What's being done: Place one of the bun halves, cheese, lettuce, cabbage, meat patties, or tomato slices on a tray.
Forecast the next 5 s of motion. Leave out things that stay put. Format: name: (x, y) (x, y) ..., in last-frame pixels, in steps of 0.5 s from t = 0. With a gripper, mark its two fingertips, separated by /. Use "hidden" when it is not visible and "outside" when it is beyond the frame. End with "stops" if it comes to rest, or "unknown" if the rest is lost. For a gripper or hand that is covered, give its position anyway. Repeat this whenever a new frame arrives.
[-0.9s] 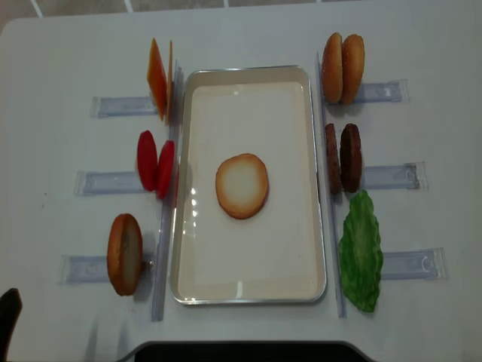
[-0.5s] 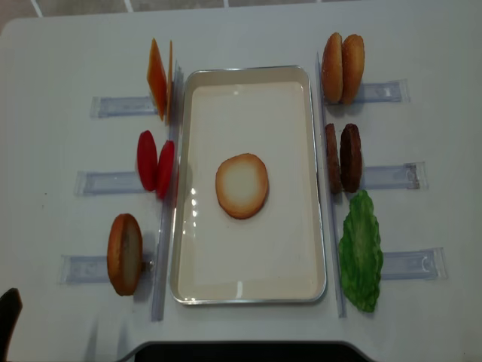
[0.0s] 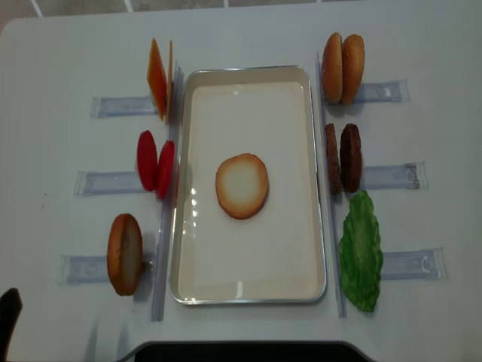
green lettuce leaf: (364, 243) (364, 243) (364, 243) (364, 243) (361, 234) (334, 181) (240, 159) (208, 184) (206, 189) (227, 193) (230, 194)
right gripper: outside outside (437, 185)/(463, 185) (361, 214)/(392, 213) (368, 231)/(387, 231) (342, 171)/(349, 171) (249, 150)/(255, 150) (216, 174)/(222, 173) (217, 179)/(222, 178) (231, 174)/(243, 169) (264, 101)/(299, 84)

